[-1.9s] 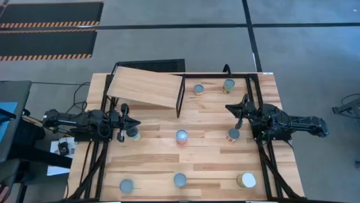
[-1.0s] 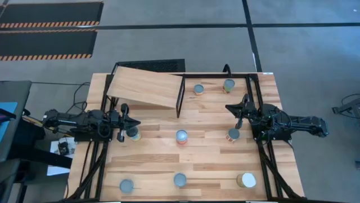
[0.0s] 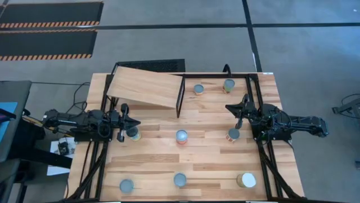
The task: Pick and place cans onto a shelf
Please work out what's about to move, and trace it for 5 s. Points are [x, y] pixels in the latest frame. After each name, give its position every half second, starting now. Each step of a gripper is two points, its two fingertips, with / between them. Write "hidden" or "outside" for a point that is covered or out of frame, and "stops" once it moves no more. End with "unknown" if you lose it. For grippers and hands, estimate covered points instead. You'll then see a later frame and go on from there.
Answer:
robot's left gripper: [140, 123]/[140, 123] [140, 123]/[140, 123] [140, 122]/[140, 122] [139, 122]/[139, 122] [143, 122]/[143, 122] [151, 130]/[151, 130] [162, 144]/[162, 144] [173, 142]/[173, 143] [179, 139]/[178, 144] [180, 138]/[178, 143] [179, 140]/[178, 141]

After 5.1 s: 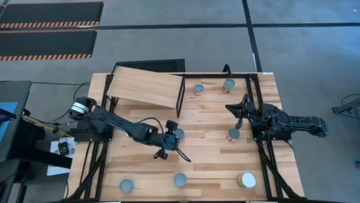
red and pink labeled can: [179, 136] [161, 131] [145, 93] [132, 73] [131, 71] [131, 70] stops
robot's left gripper: [178, 141]/[178, 141] [160, 135]/[160, 135] [146, 96]/[146, 96] [136, 72]/[136, 72] [133, 67]/[133, 67] [135, 67]/[135, 67] [134, 66]/[136, 67] [133, 64]/[134, 66] [136, 62]/[138, 64] [148, 86]/[148, 86] [146, 120]/[146, 120]

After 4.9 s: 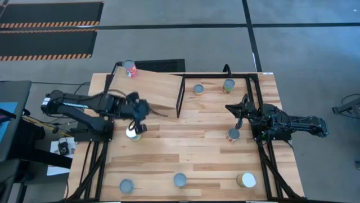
yellow and teal labeled can: [133, 133] [133, 133] [133, 133] [133, 133] [133, 133] [133, 133] [133, 133] [135, 126] [141, 97] [144, 75] [144, 70]
robot's left gripper: [148, 114]/[148, 114] [136, 132]/[137, 134] [134, 135]/[135, 139] [133, 133]/[134, 138] [134, 135]/[134, 137] [134, 133]/[135, 137] [134, 134]/[135, 138] [136, 134]/[136, 134] [143, 103]/[143, 103] [145, 76]/[145, 76] [146, 70]/[146, 70]

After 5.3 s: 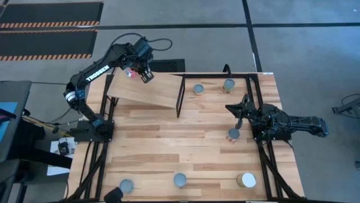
red and white labeled can: [232, 135] [232, 135] [232, 135] [232, 135] [232, 135] [232, 135] [232, 135] [232, 135] [232, 135] [225, 133] [204, 115]
robot's left gripper: [145, 68]/[145, 68] [145, 67]/[145, 68] [145, 64]/[146, 66] [157, 89]/[157, 89] [154, 117]/[154, 117] [151, 117]/[151, 117] [148, 111]/[148, 111] stops
robot's right gripper: [225, 106]/[226, 105] [225, 106]/[226, 105] [225, 106]/[226, 105] [225, 106]/[226, 105] [226, 106]/[226, 105] [229, 102]/[229, 101] [225, 114]/[225, 114] [229, 132]/[230, 128] [229, 140]/[233, 133] [228, 139]/[228, 137] [203, 120]/[203, 119]

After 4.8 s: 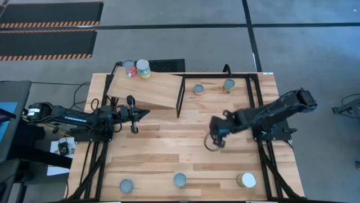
red and white labeled can: [215, 129] [186, 95] [167, 75] [161, 74] stops
robot's right gripper: [215, 131]/[215, 130] [184, 99]/[184, 98] [167, 80]/[167, 79] [164, 78]/[163, 77] [162, 79]/[162, 77] [162, 80]/[162, 77] [161, 78]/[161, 73] [167, 80]/[167, 79] [164, 79]/[164, 78] [171, 73]/[171, 73] [183, 75]/[183, 75]

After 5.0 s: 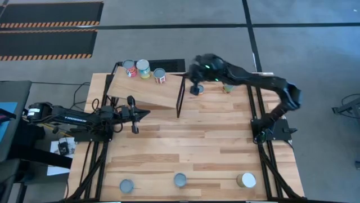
short orange labeled can: [199, 90] [199, 90] [199, 90] [199, 90] [199, 82] [184, 73] [175, 76] [173, 78] stops
robot's right gripper: [183, 75]/[183, 75] [198, 88]/[198, 87] [197, 93]/[199, 89] [197, 94]/[199, 91] [198, 88]/[198, 87] [183, 75]/[183, 74] [172, 82]/[172, 82] [172, 83]/[172, 82] stops

